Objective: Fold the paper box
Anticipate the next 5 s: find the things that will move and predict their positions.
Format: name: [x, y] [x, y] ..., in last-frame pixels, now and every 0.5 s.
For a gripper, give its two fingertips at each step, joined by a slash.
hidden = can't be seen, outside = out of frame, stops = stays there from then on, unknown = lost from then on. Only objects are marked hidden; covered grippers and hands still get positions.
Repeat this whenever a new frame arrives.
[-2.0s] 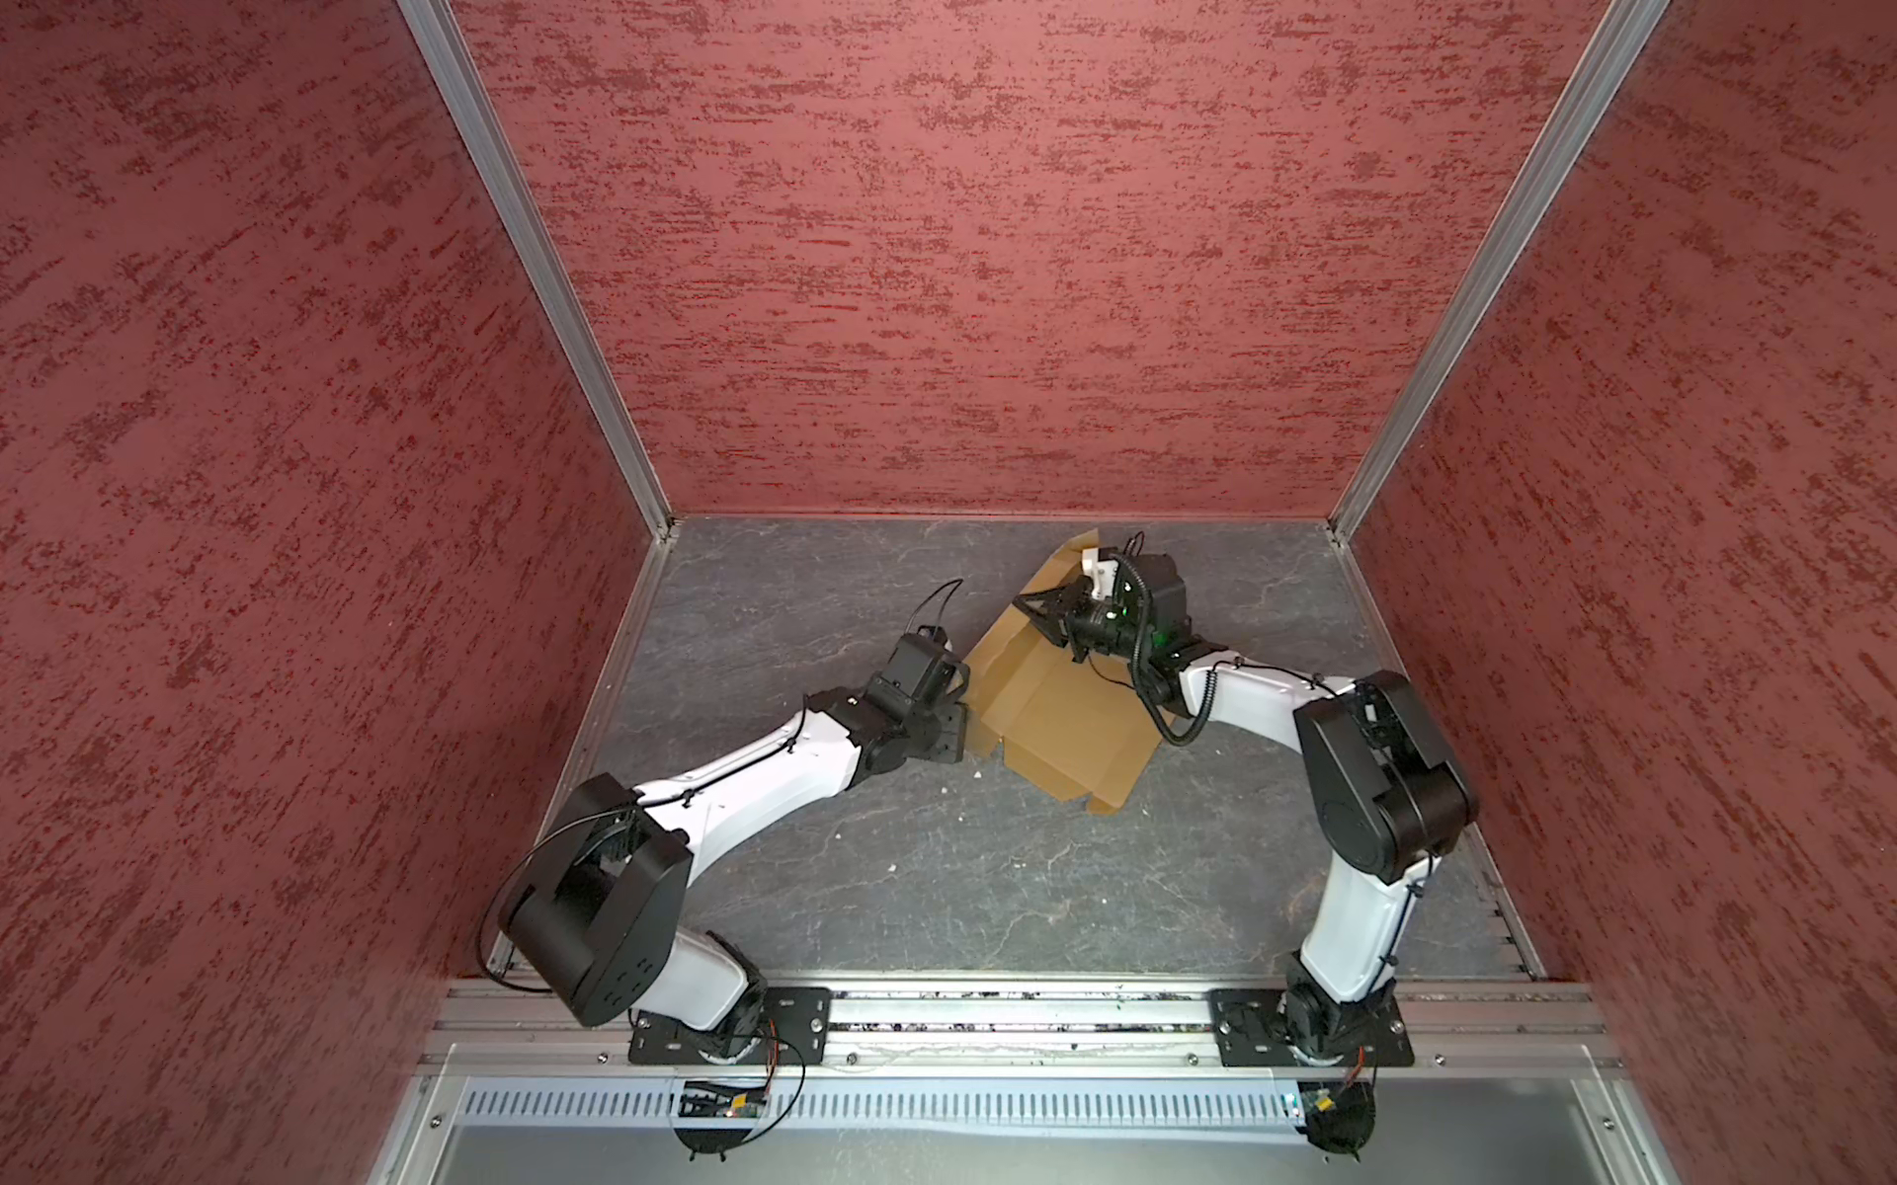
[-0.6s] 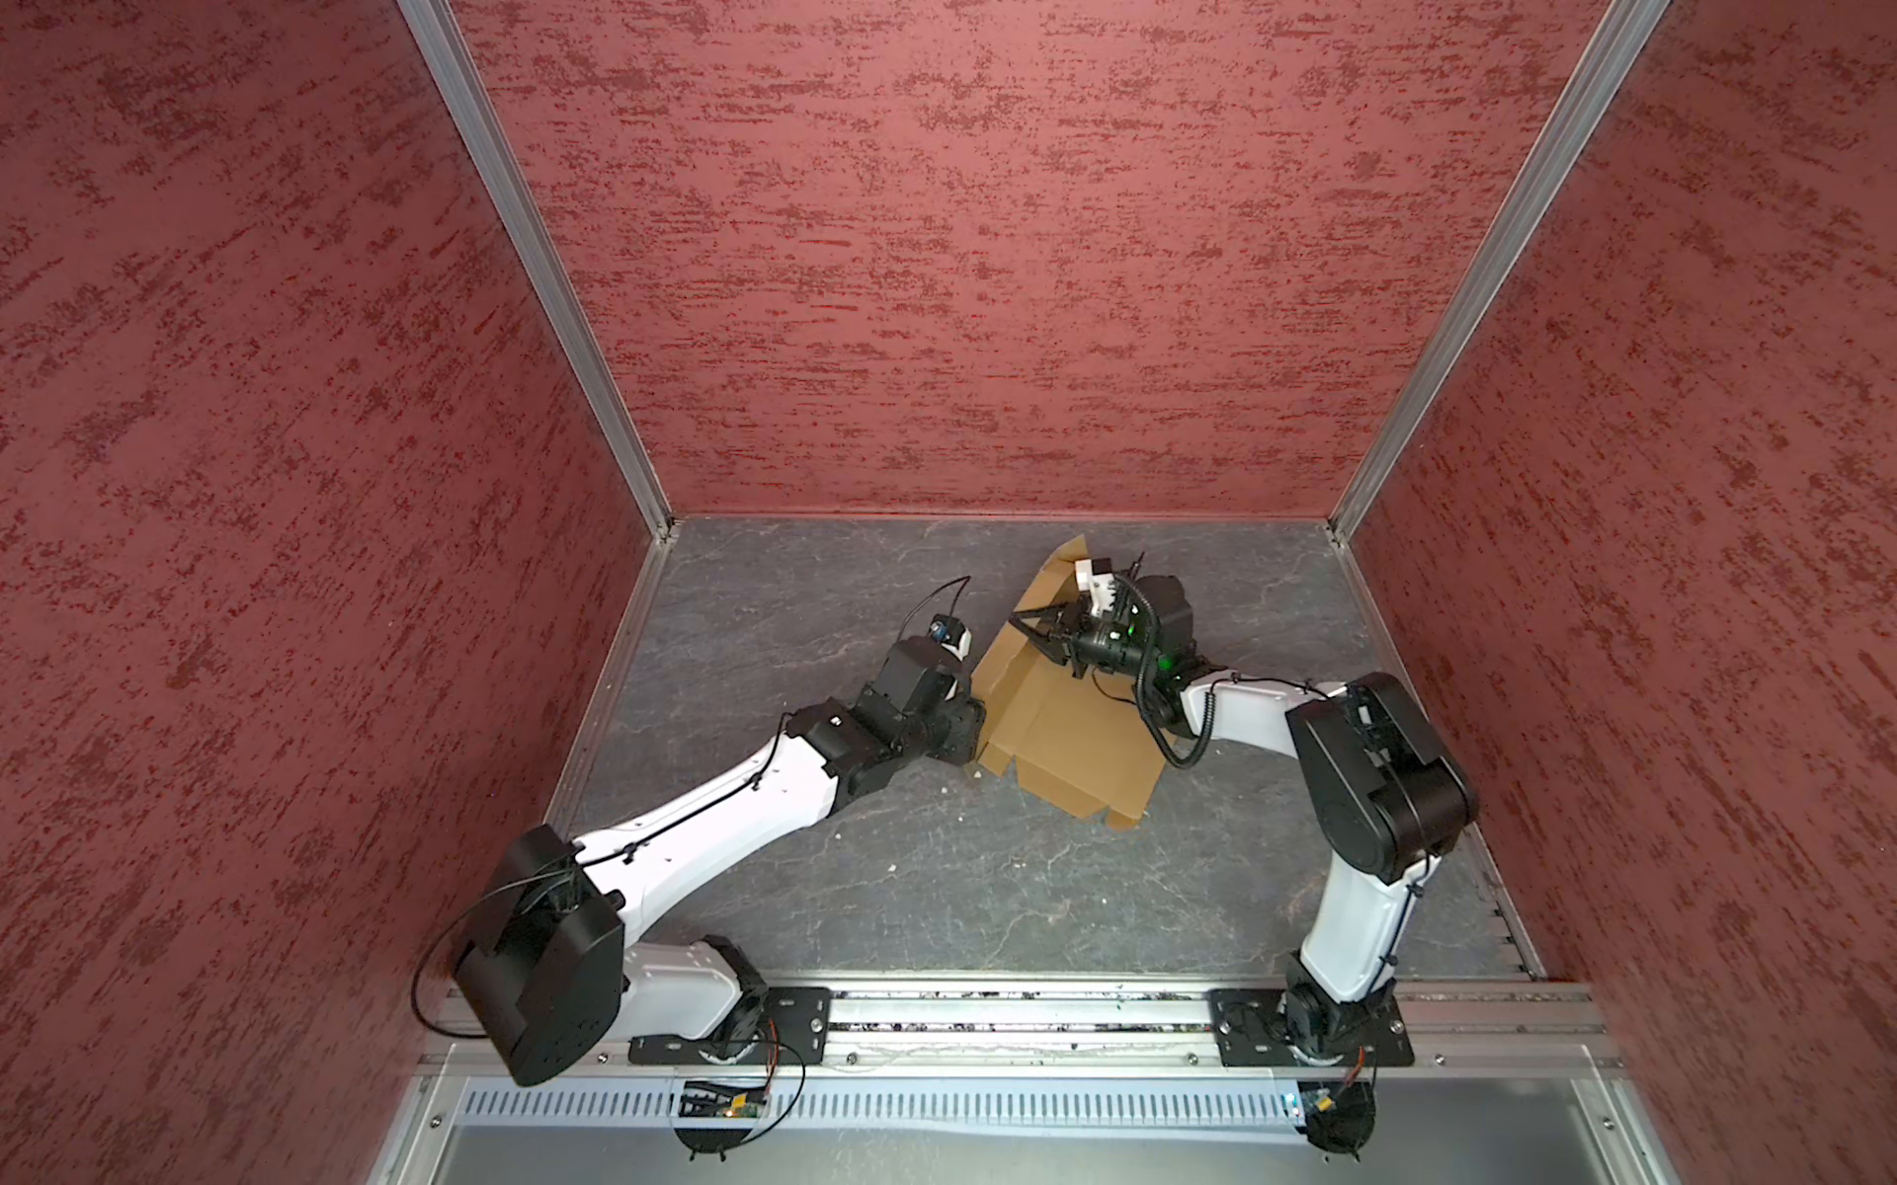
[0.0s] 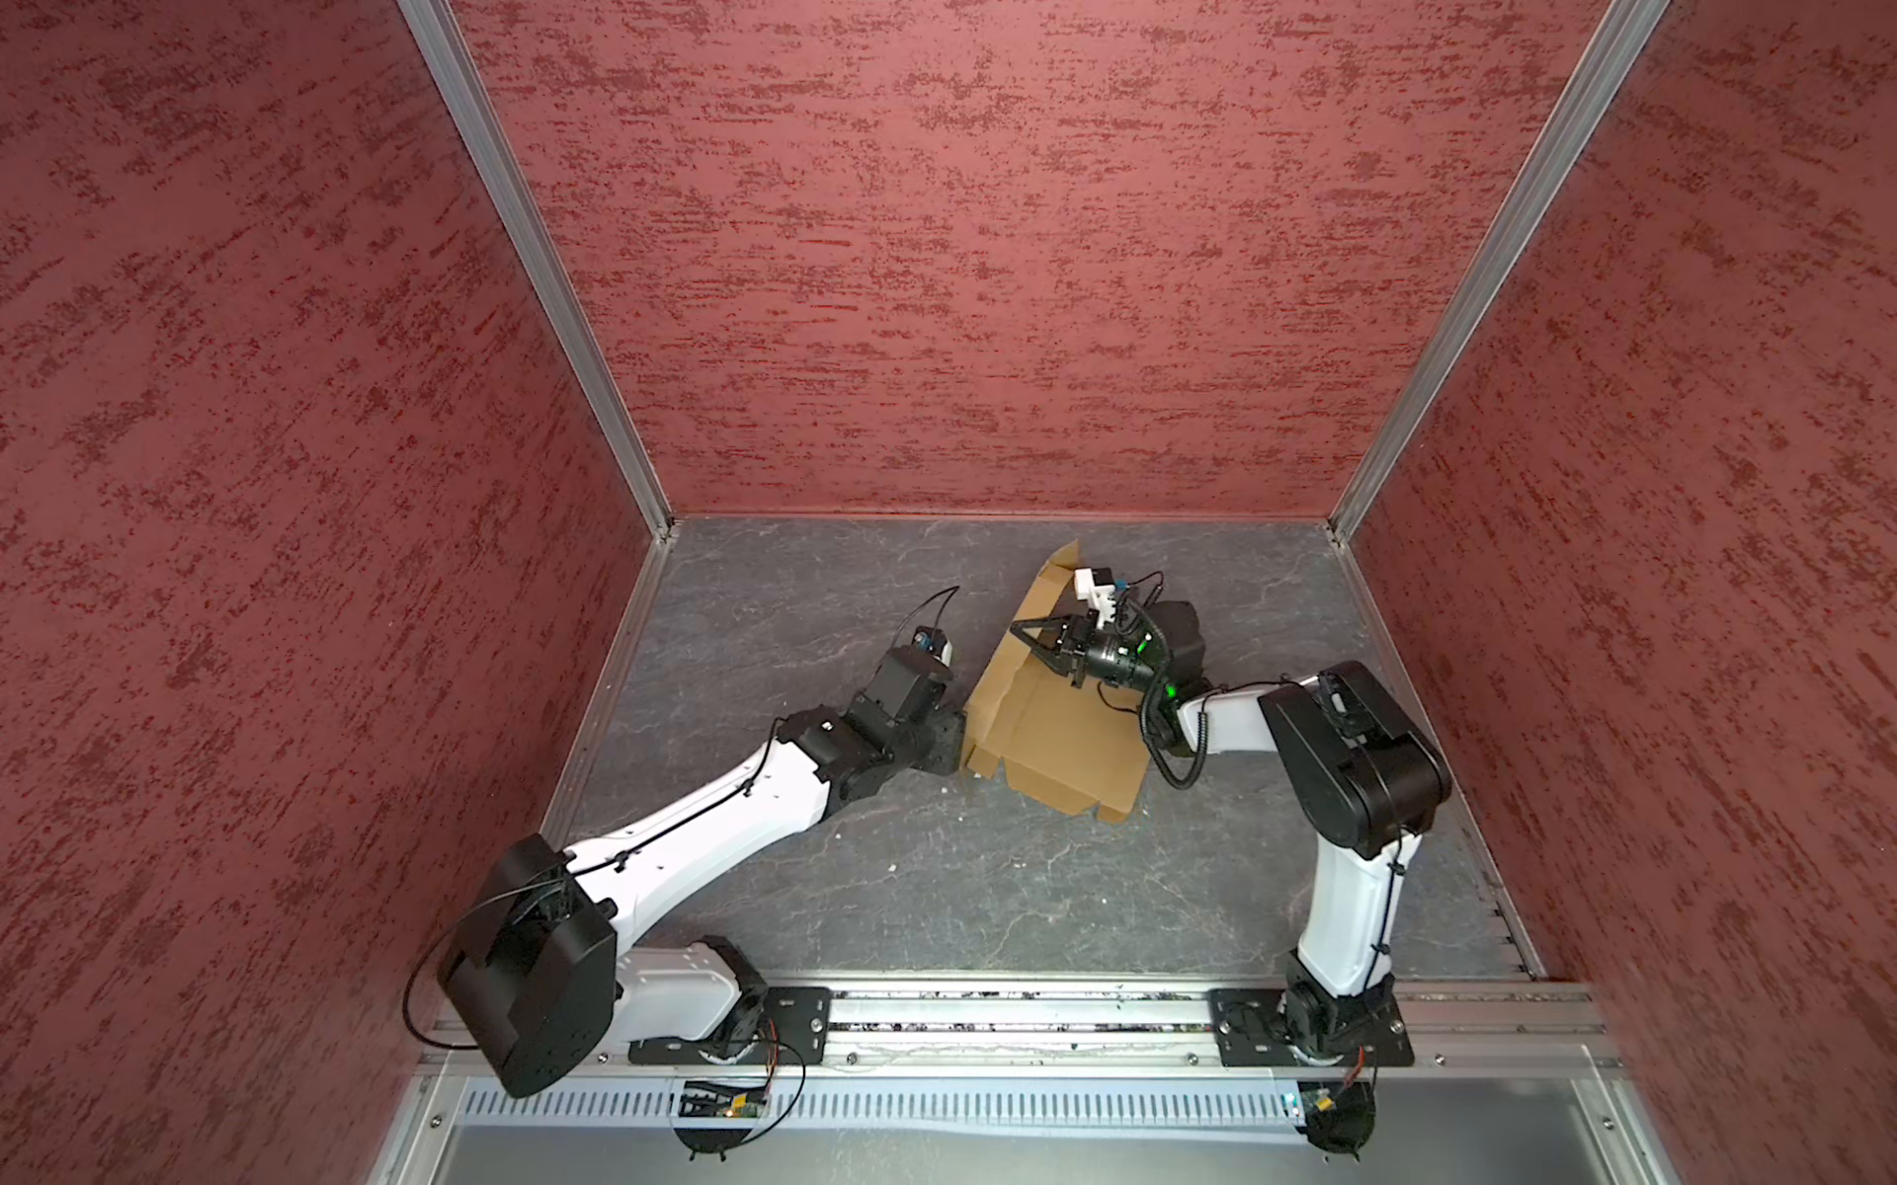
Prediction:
brown cardboard box blank: [1061, 696] [1058, 696] [1058, 696] [1067, 695] [1076, 693] [1081, 693] [1087, 693] [1098, 696] [1111, 699] stops
robot's left gripper: [919, 717]/[961, 727] [903, 718]/[949, 727] [904, 754]/[947, 767] [948, 741]/[982, 755] [970, 741]/[995, 754] [983, 742]/[1009, 755] [996, 733]/[1022, 747] [1000, 730]/[1025, 742] [1006, 724]/[1031, 733] [1006, 717]/[1032, 722] [1000, 712]/[1027, 715]
robot's right gripper: [1018, 621]/[1018, 622] [1016, 620]/[1016, 621] [1015, 619]/[1015, 619] [1015, 620]/[1016, 621] [1018, 618]/[1018, 618] [1018, 617]/[1018, 618] [1020, 621]/[1020, 622] [1035, 627]/[1035, 627] [1051, 625]/[1051, 625] stops

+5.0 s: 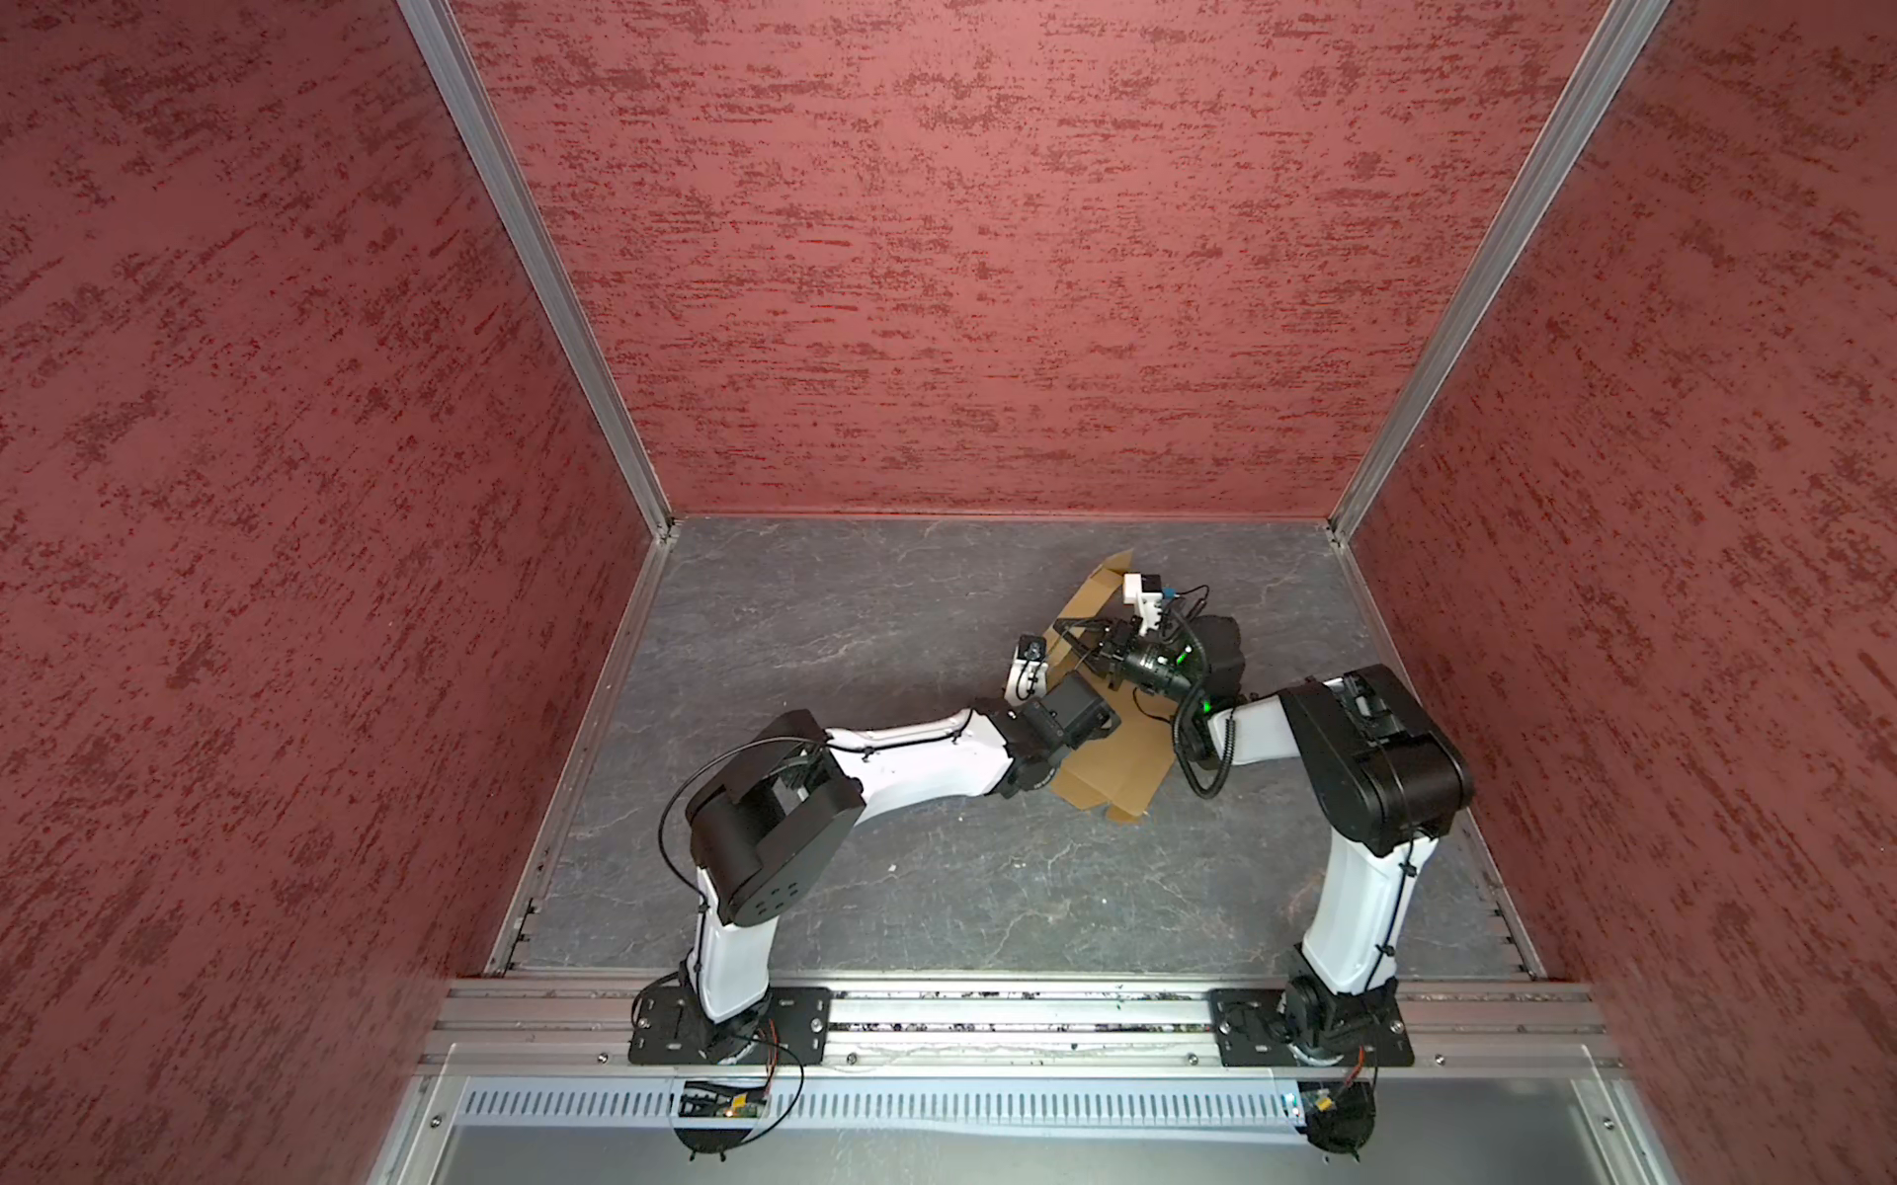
brown cardboard box blank: [1114, 693] [1108, 700] [1094, 718] [1073, 735] [1040, 735] stops
robot's left gripper: [1000, 712]/[1027, 715] [997, 710]/[1010, 712] [985, 705]/[994, 707] [968, 698]/[975, 700] [953, 681]/[957, 682] [949, 677]/[951, 677] [952, 681]/[955, 681] [945, 687]/[953, 688] [940, 688]/[952, 691] [944, 683]/[958, 685] [952, 672]/[956, 672]
robot's right gripper: [1059, 621]/[1059, 622] [1059, 620]/[1059, 622] [1059, 622]/[1059, 632] [1066, 627]/[1068, 643] [1081, 656]/[1087, 676] [1088, 668]/[1100, 683] [1057, 630]/[1066, 636] [1027, 642]/[1034, 645] stops

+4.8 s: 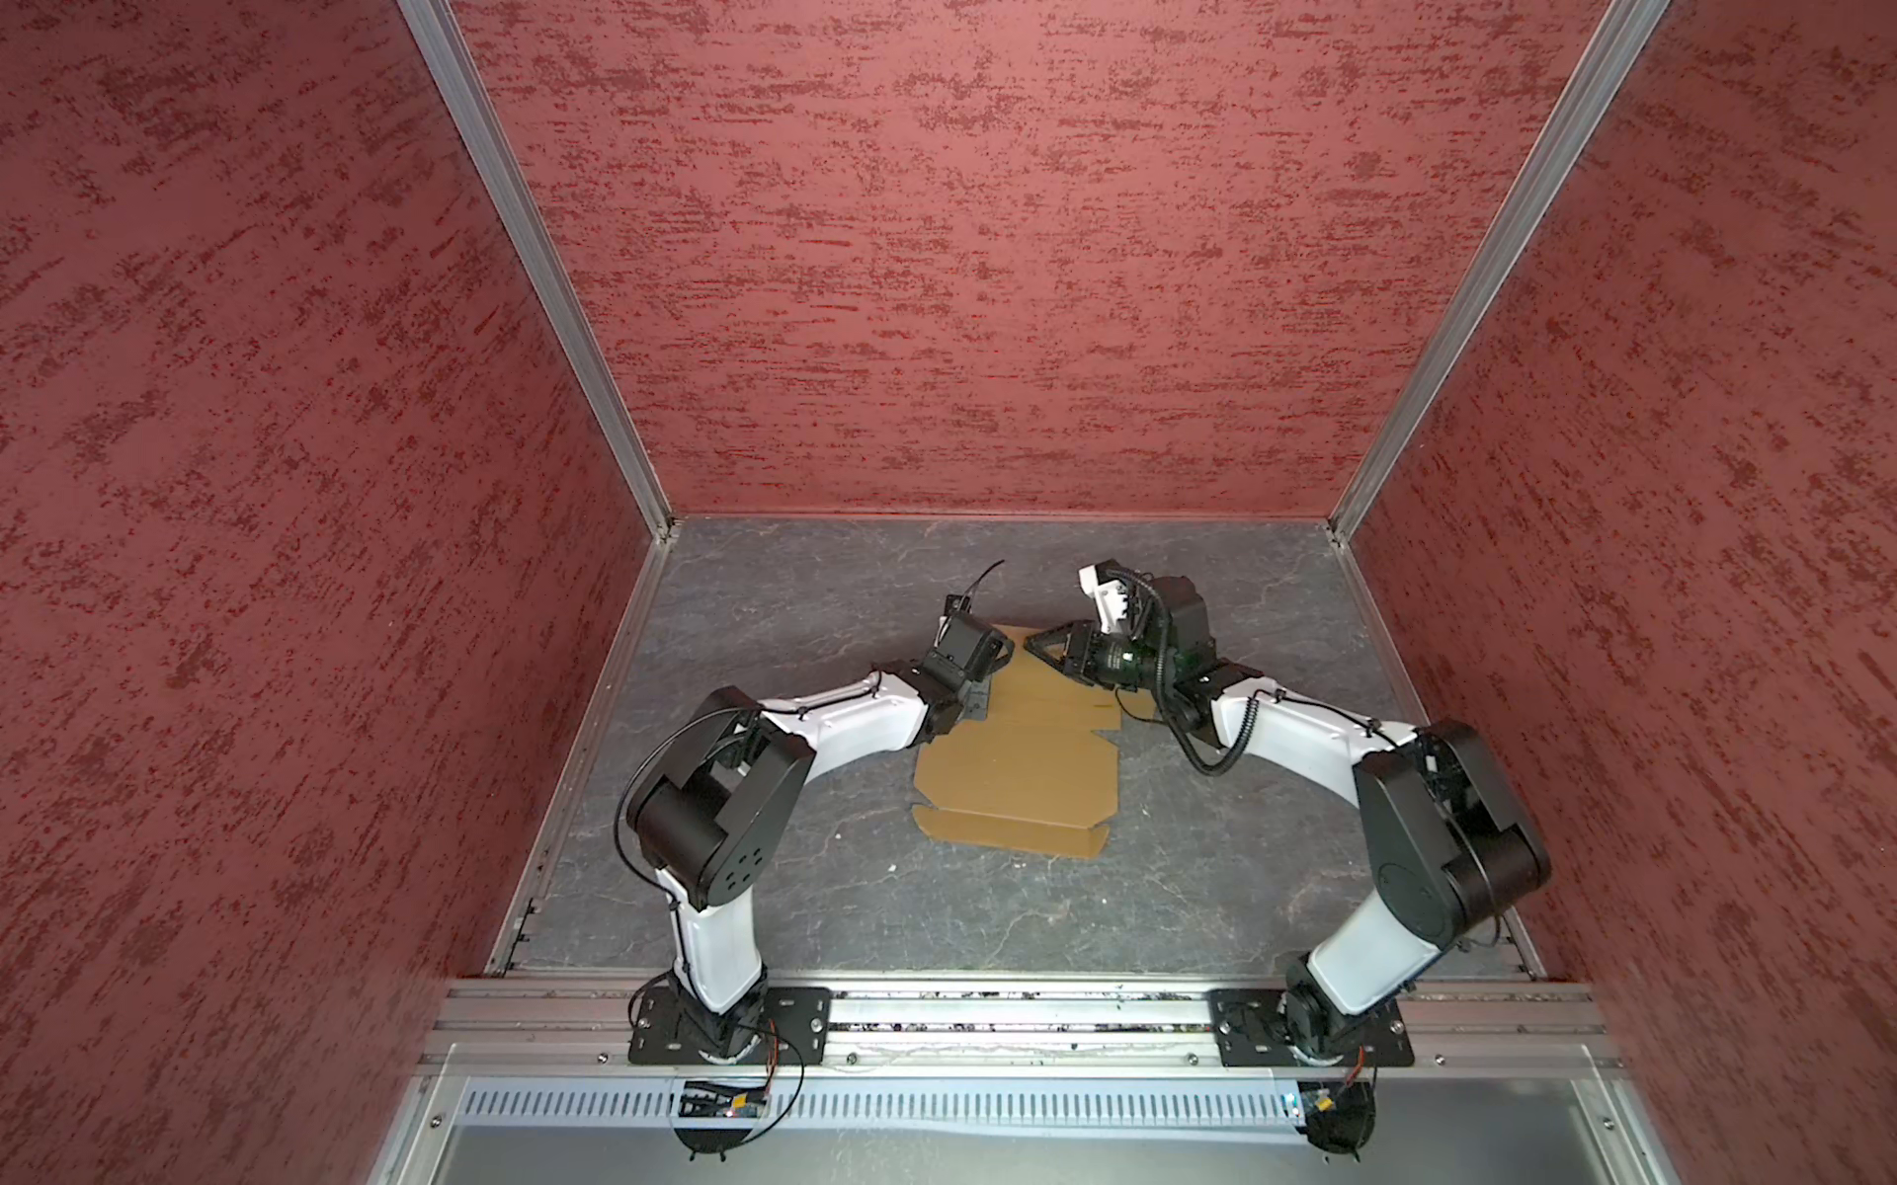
robot's right gripper: [1027, 641]/[1033, 644] [1053, 623]/[1067, 628] [1092, 622]/[1119, 628] [1094, 637]/[1123, 645] [1082, 632]/[1107, 640] [1080, 643]/[1100, 651] [1081, 638]/[1093, 645] [1106, 642]/[1137, 653] [1110, 717]/[1143, 724] [1098, 712]/[1130, 719] [1090, 702]/[1119, 708]

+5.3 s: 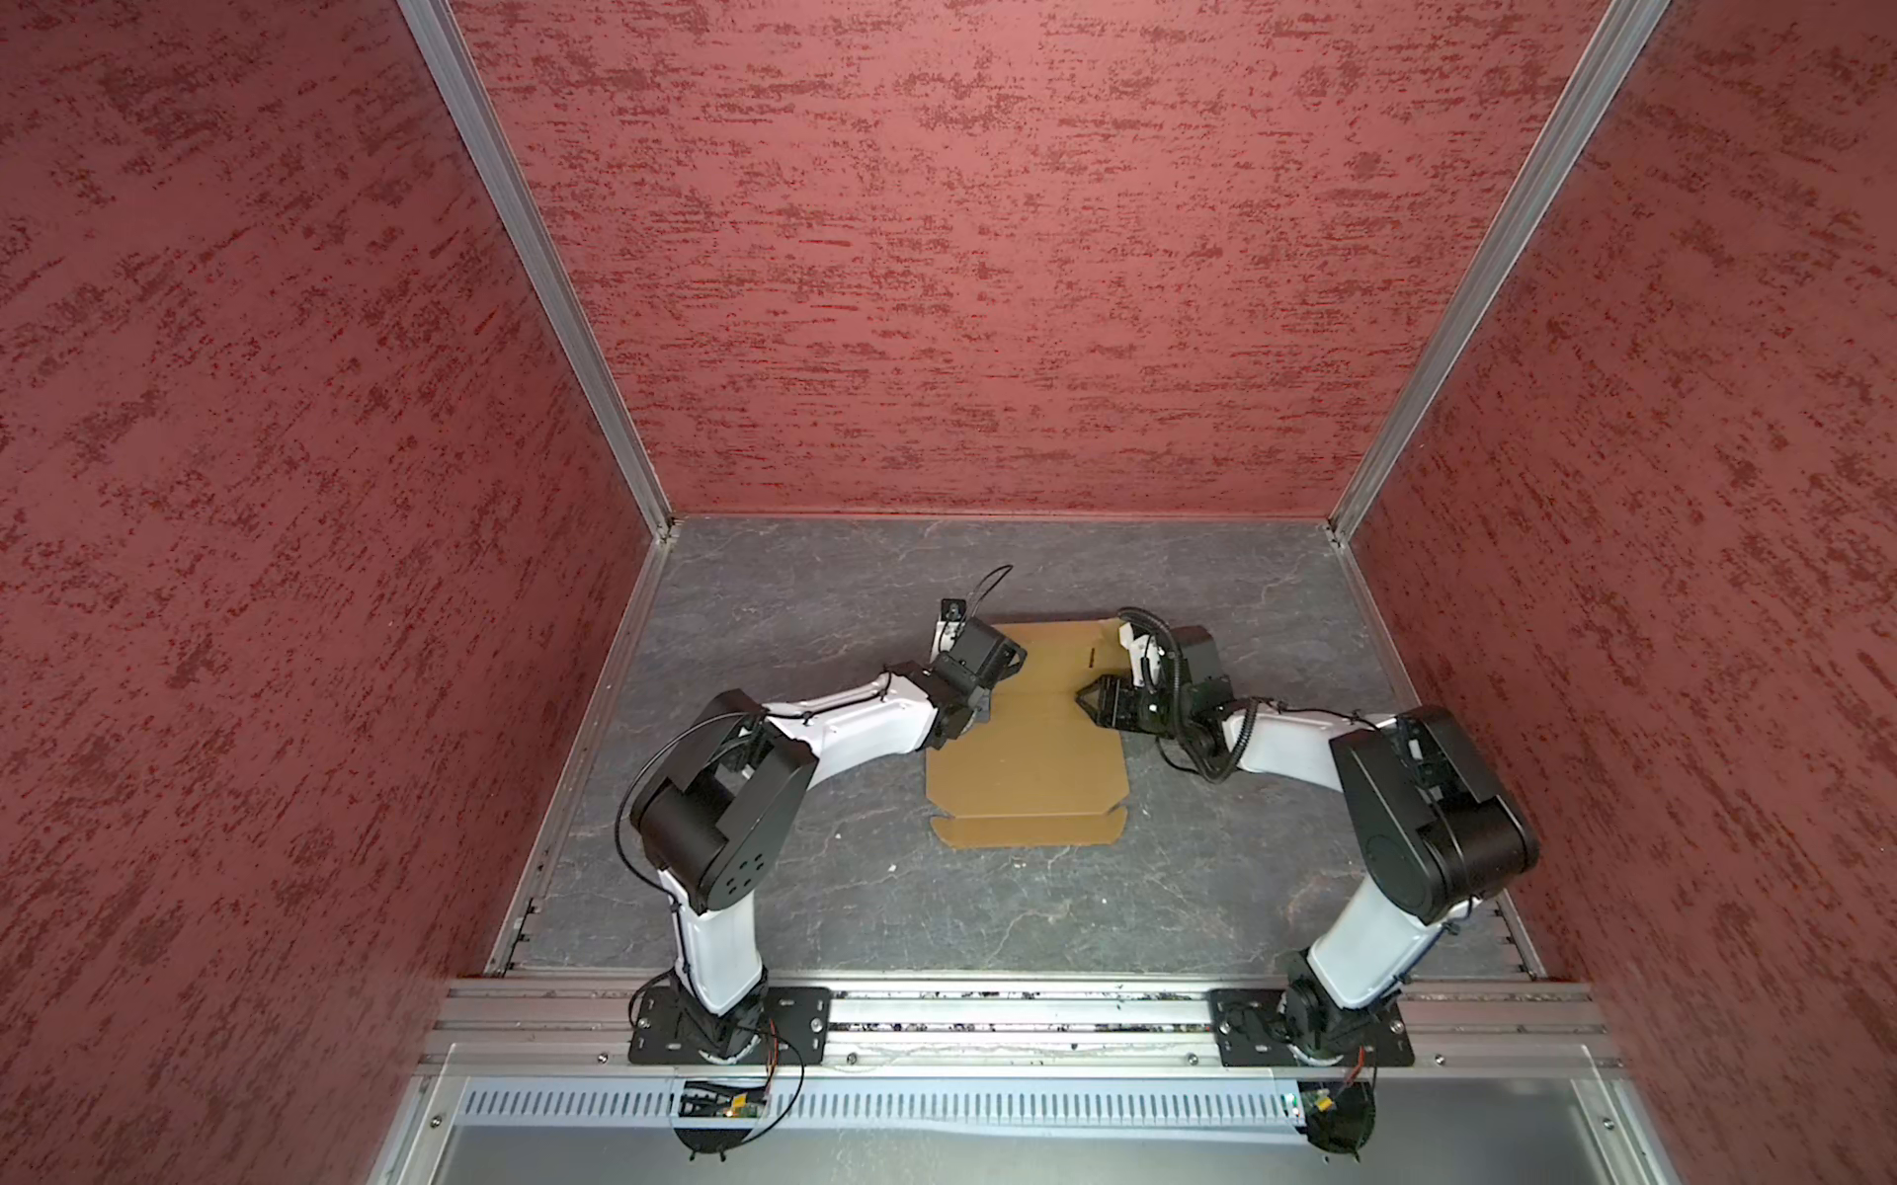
robot's right gripper: [1077, 696]/[1106, 700] [1058, 692]/[1085, 693] [1104, 670]/[1135, 669] [1131, 690]/[1166, 691] [1142, 678]/[1176, 680] [1199, 650]/[1237, 658] [1153, 644]/[1184, 647] [1121, 654]/[1152, 652] [1112, 675]/[1142, 671] [1108, 685]/[1138, 679] [1096, 691]/[1125, 683]

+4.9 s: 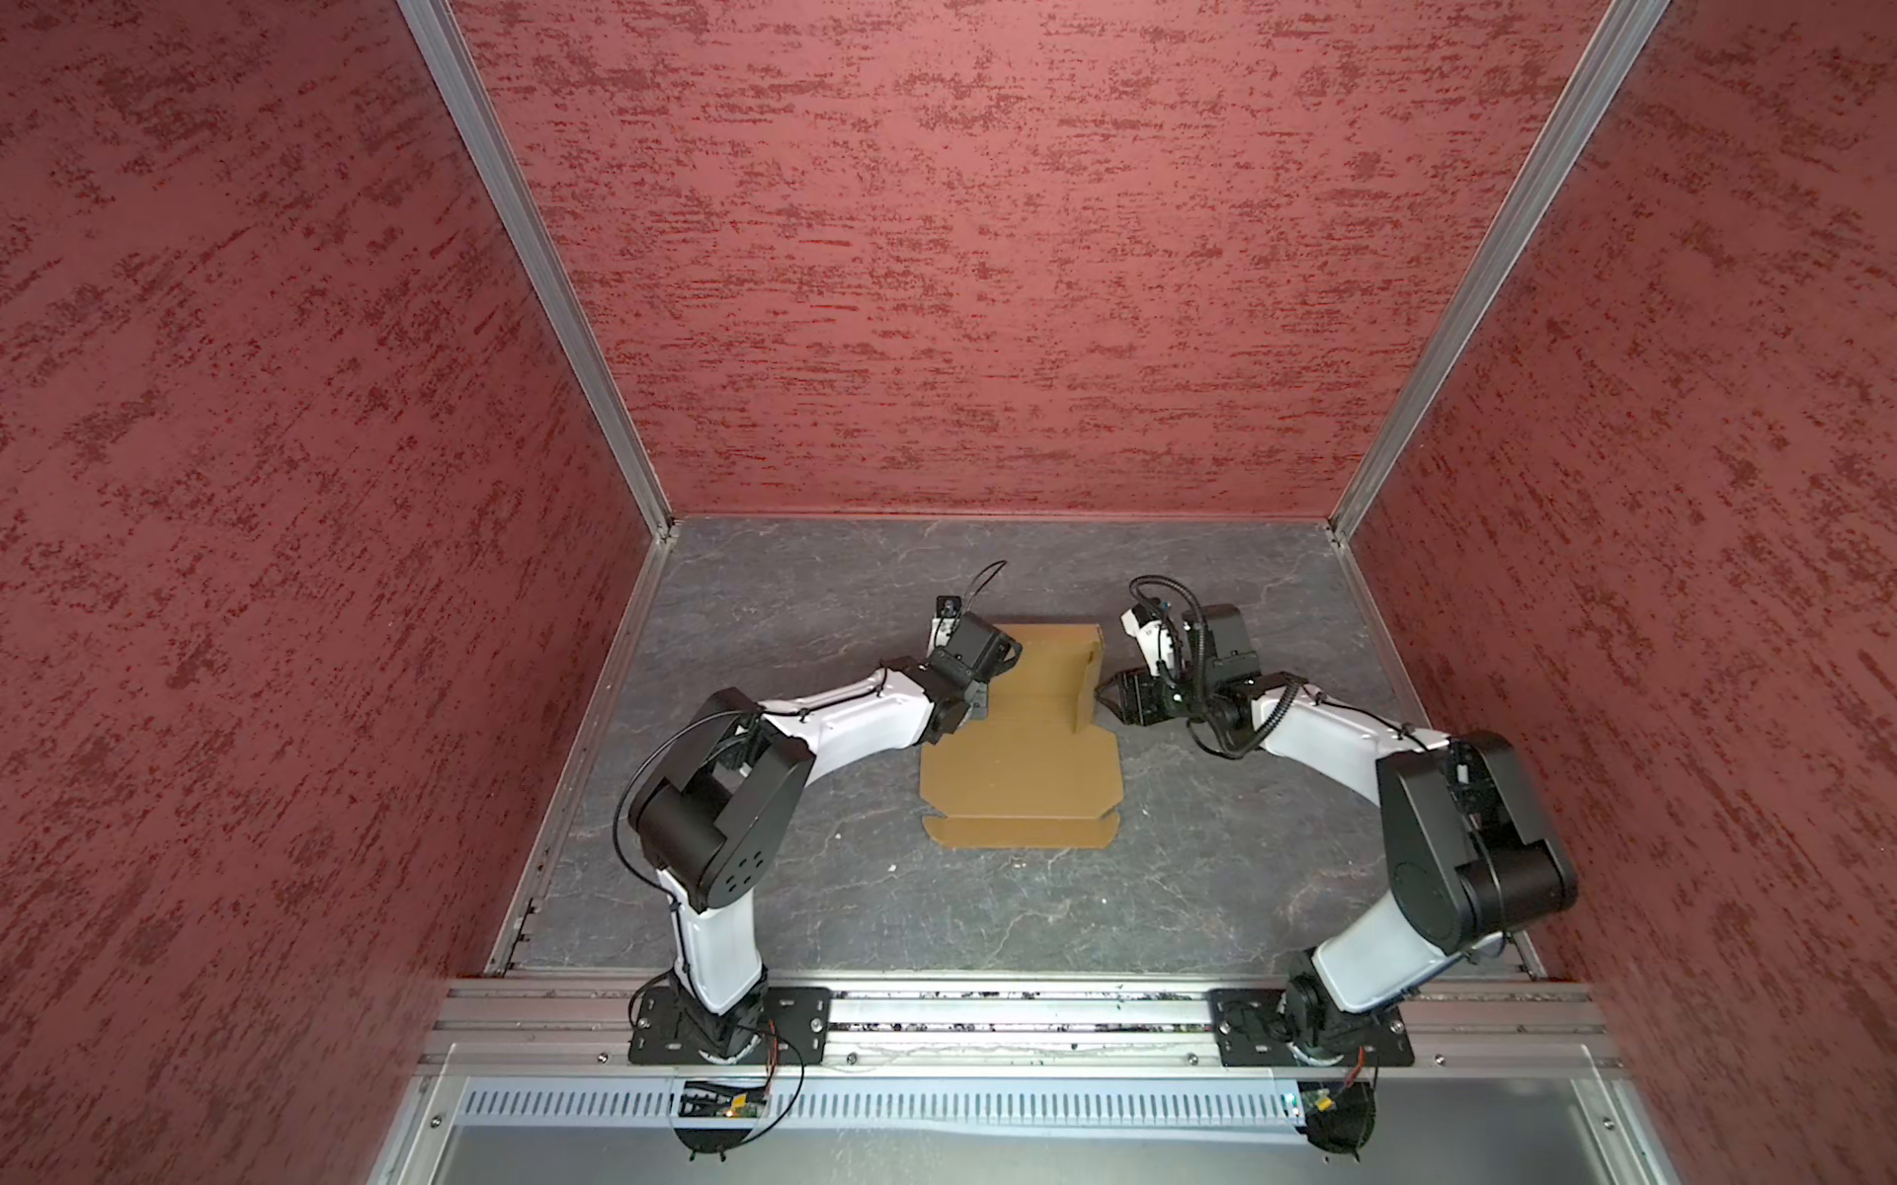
robot's right gripper: [1097, 693]/[1126, 686] [1090, 688]/[1118, 681] [1079, 677]/[1101, 670] [1077, 670]/[1096, 665] [1082, 658]/[1102, 656] [1083, 640]/[1103, 639] [1080, 636]/[1101, 633] stops

